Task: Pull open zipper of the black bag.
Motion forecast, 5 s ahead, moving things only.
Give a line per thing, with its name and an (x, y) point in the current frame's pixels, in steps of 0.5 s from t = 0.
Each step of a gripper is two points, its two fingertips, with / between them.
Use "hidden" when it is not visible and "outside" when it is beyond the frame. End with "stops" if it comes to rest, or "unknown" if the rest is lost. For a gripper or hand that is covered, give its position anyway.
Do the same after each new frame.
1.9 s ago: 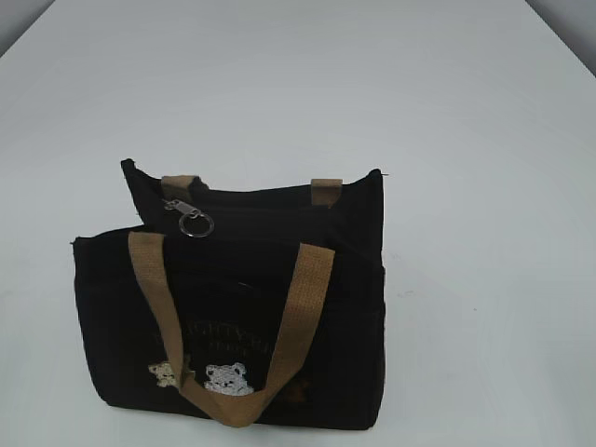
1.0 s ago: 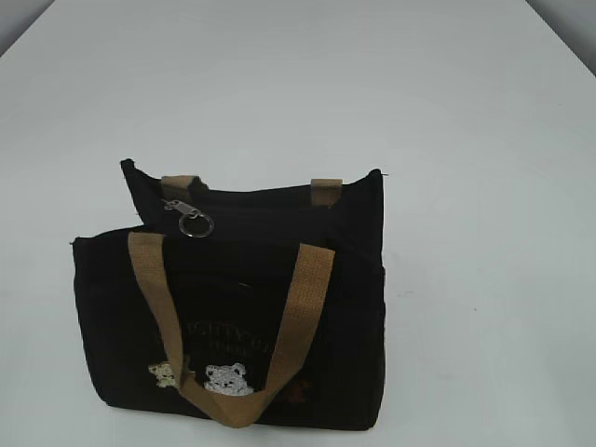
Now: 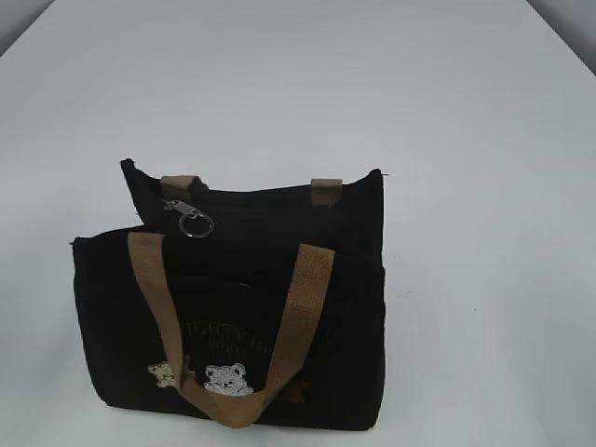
metal zipper pull with ring: (191, 219) (190, 219) (191, 219) (190, 217) (184, 225) (174, 238) (175, 238) (178, 236) (186, 228) (188, 226) (191, 227)
robot's left gripper: outside (98, 208)/(136, 184) (128, 216)/(166, 199) (160, 200)/(176, 193) (159, 194)/(162, 193) (150, 187)/(153, 186) stops
robot's right gripper: outside outside (576, 266)/outside (568, 246)/outside (539, 240)/(577, 215) (444, 187)/(456, 157) (254, 257)/(253, 208) (150, 284)/(151, 230) (180, 264)/(177, 214) (184, 263)/(181, 212) (195, 244)/(195, 231)

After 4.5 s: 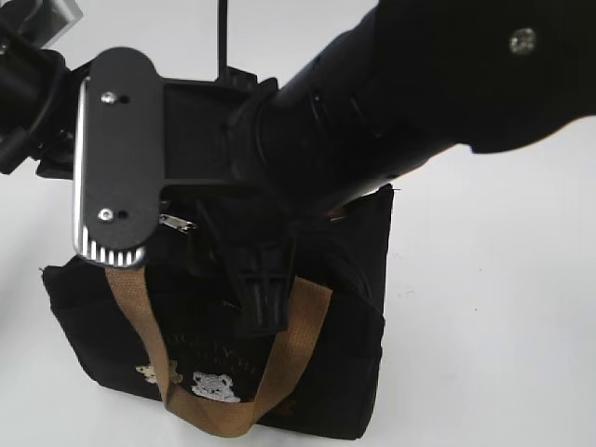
metal zipper pull with ring: (188, 226) (191, 227) (194, 228) (196, 228) (198, 231) (199, 234) (228, 236) (350, 226) (423, 220) hidden hidden
robot's left gripper: (154, 187)/(156, 186) (154, 188)/(156, 187) (156, 188)/(158, 187) (155, 188)/(158, 187) (155, 188)/(158, 187) (153, 190)/(155, 189) (151, 190)/(154, 189) (150, 192)/(152, 191) (149, 192)/(151, 191) (125, 183)/(146, 175) outside
robot's right gripper: (184, 262)/(181, 211) (195, 245)/(195, 230) (203, 232)/(203, 229) (207, 236)/(207, 233) (207, 237)/(207, 232) (211, 239)/(211, 236) (234, 241)/(234, 241) (355, 241)/(355, 241) (488, 210)/(488, 210) (469, 242)/(490, 215) (557, 211)/outside

